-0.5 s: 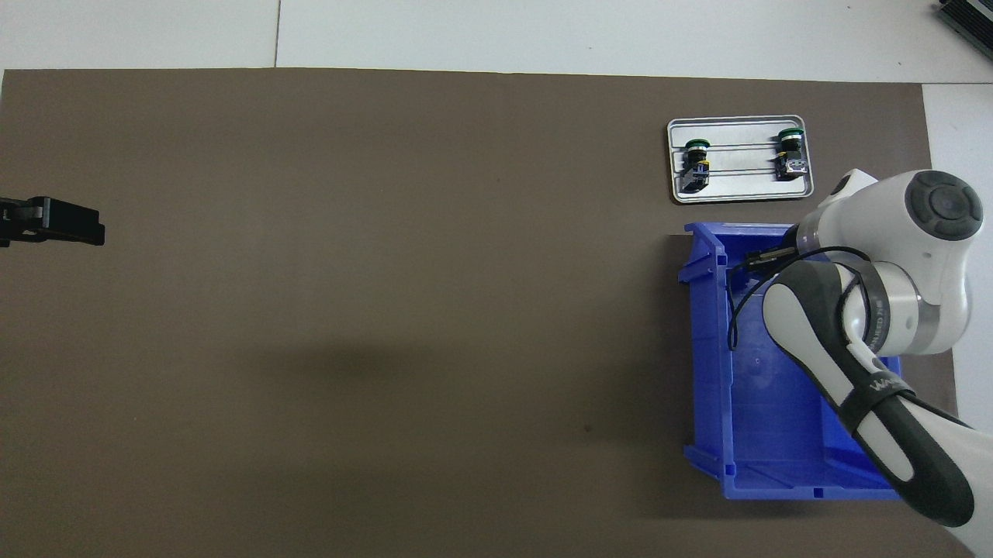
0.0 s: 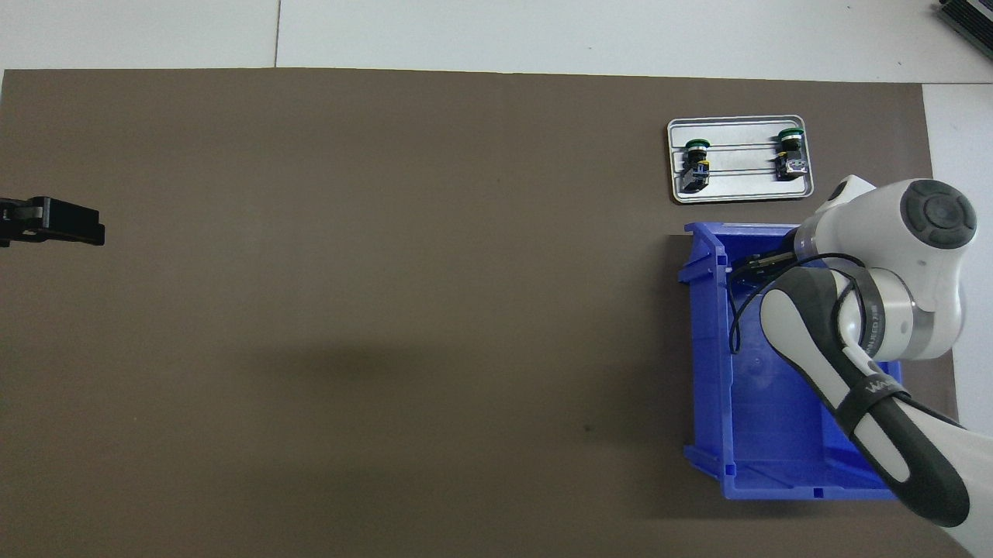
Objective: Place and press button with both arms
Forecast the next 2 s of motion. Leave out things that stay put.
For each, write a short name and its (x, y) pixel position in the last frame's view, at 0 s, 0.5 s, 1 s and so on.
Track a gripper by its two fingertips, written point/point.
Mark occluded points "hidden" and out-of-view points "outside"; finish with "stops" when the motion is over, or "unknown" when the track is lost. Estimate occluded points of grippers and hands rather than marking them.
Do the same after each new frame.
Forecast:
robot's right gripper: (785, 264)/(741, 272) (823, 254)/(763, 253) (895, 244)/(821, 237) (947, 240)/(862, 231) (935, 251)/(851, 242)

